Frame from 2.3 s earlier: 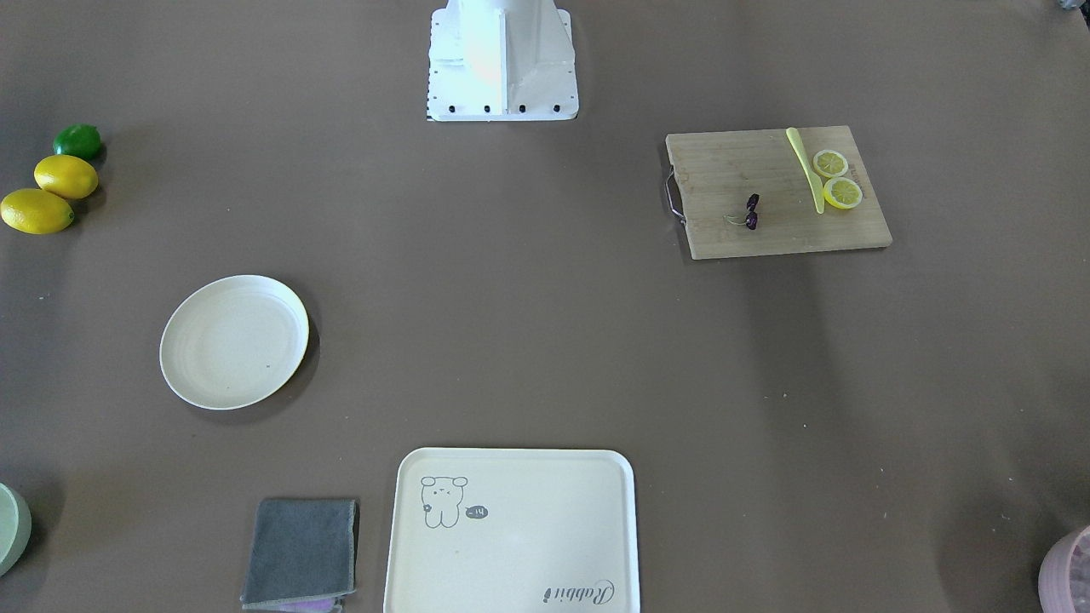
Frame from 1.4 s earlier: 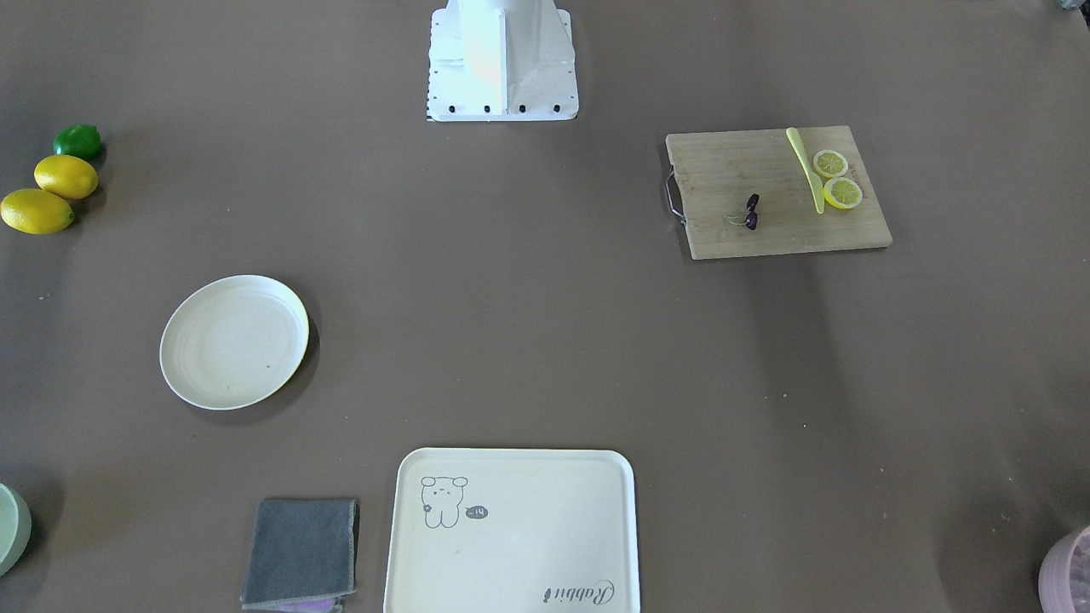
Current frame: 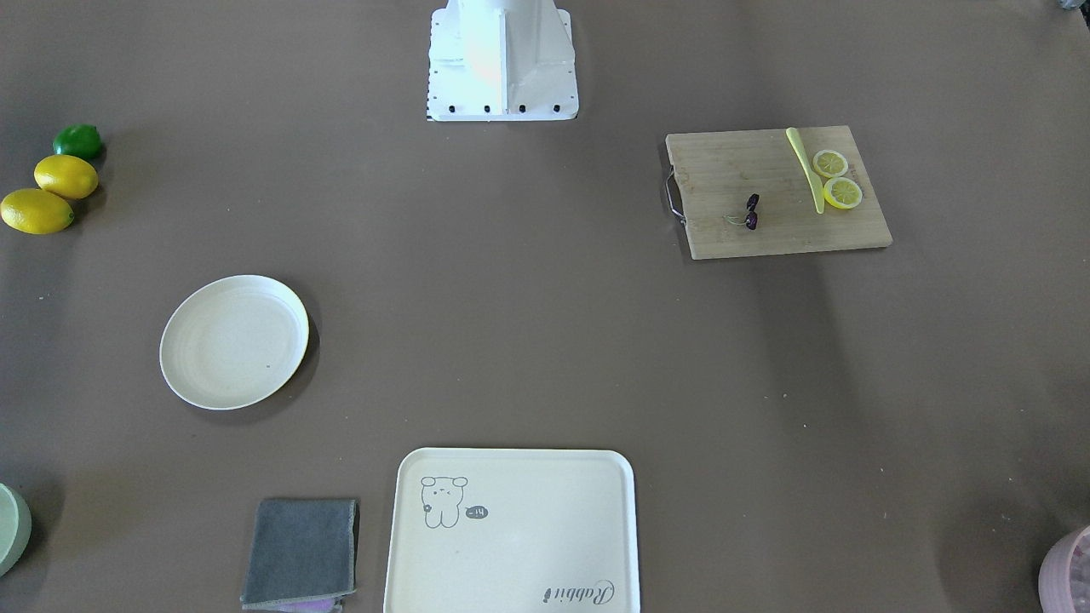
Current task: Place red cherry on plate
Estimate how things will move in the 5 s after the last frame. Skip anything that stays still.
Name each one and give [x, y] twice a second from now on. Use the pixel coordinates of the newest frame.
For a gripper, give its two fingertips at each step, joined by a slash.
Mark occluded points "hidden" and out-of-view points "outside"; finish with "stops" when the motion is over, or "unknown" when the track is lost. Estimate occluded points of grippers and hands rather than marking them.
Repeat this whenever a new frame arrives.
robot's right gripper: outside outside outside outside outside outside [105, 320]/[30, 330] [180, 336]/[113, 347] [207, 343]/[147, 352] [196, 350]/[175, 353] [183, 353]/[176, 354]

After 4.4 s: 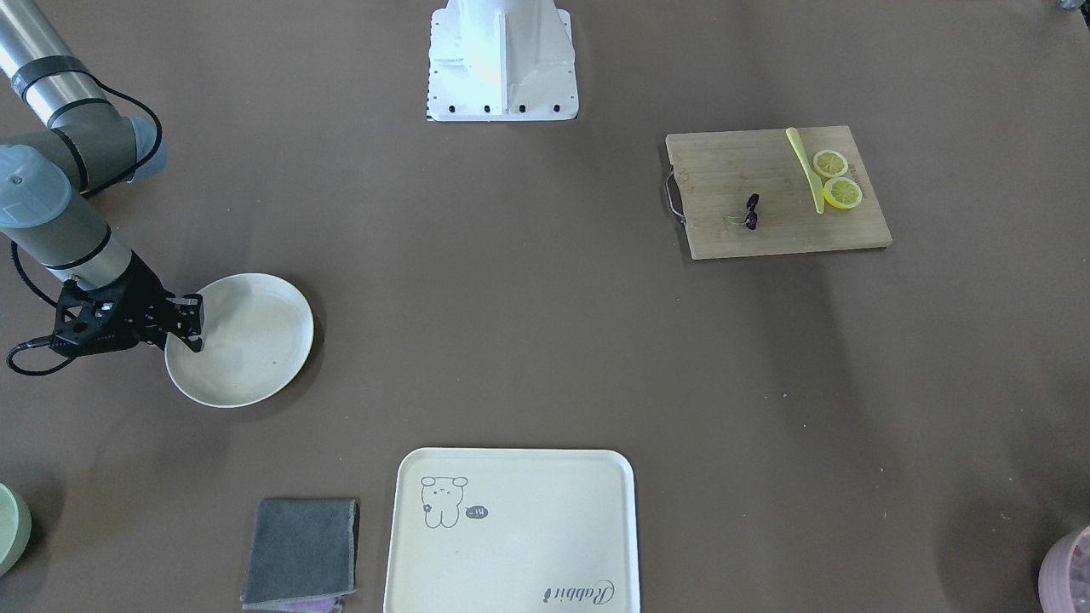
round white plate: [238, 339] [249, 344] [293, 340] [398, 317] [473, 302] [508, 295] [530, 292] [521, 297] stops
robot's left gripper: outside outside outside outside outside outside outside outside outside [1026, 231]/[969, 219] [902, 218]/[847, 207]
robot's right gripper: [202, 348]/[172, 352] [182, 353]/[174, 354] [199, 350]/[196, 351] [307, 337]/[304, 338] [436, 310]/[433, 311] [480, 296]/[478, 297] [470, 305]/[467, 306] [460, 309]/[453, 311] [449, 322]/[402, 334] [332, 364]/[270, 379] [222, 393]/[153, 410]

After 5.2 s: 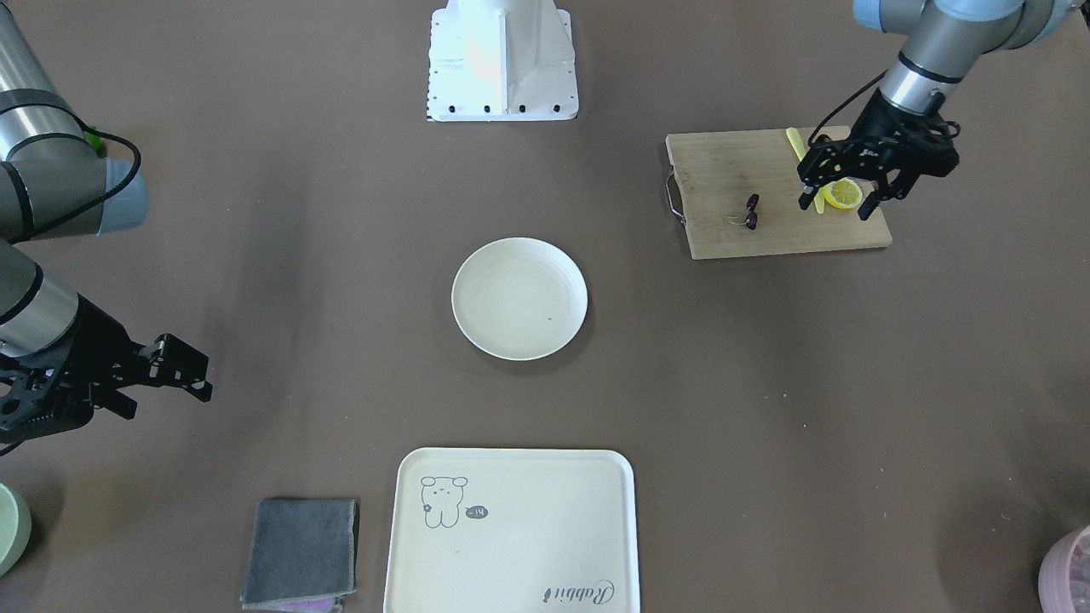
pair of dark red cherries: [751, 213] [751, 213] [751, 213] [751, 213] [751, 213] [751, 213] [752, 219] [745, 227] [638, 249] [546, 269] [532, 278]
robot's left gripper: [860, 217]/[805, 207] [792, 210]/[740, 196] [778, 210]/[732, 197] [773, 212]/[736, 202] [770, 210]/[734, 201] [757, 208]/[743, 205] [753, 208]/[748, 206] [749, 219]/[744, 217] [639, 256]/[634, 254] [544, 257]/[538, 255] [515, 264]/[510, 263]
robot's right gripper: [209, 396]/[138, 412] [202, 396]/[132, 412] [199, 397]/[129, 411] [196, 396]/[127, 411] [196, 397]/[126, 411] [194, 398]/[124, 412] [188, 399]/[118, 413] [184, 399]/[114, 413] stops

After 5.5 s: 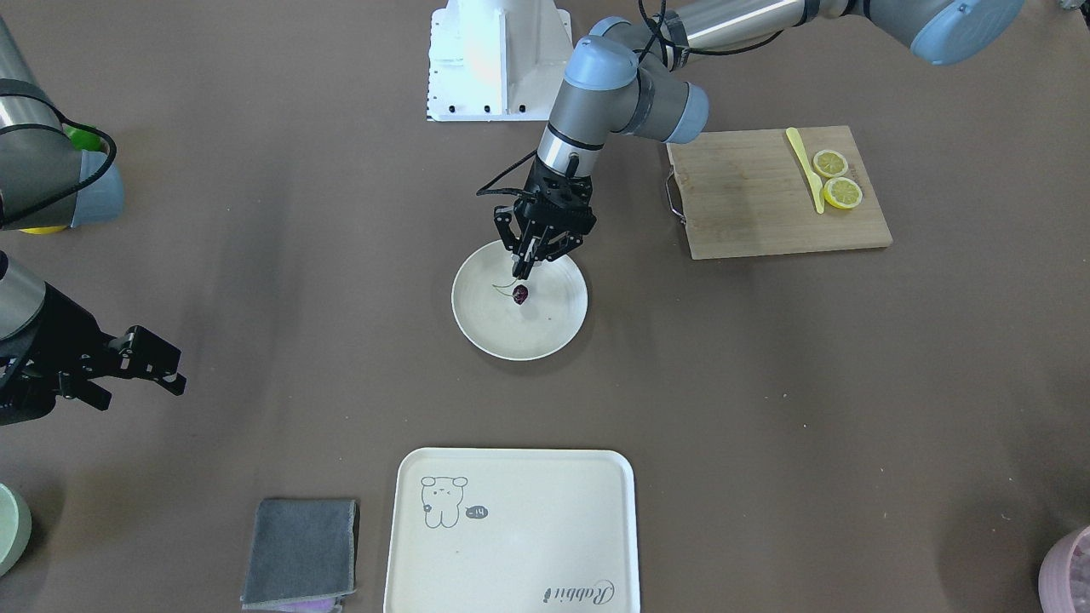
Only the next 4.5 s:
robot's left gripper: [522, 276]/[516, 274] [564, 306]/[527, 299] [699, 356]/[637, 351] [963, 352]/[898, 349] outside outside outside stops
robot's right gripper: [181, 389]/[111, 404] [181, 384]/[111, 399] [99, 387]/[26, 399] outside outside outside outside stops

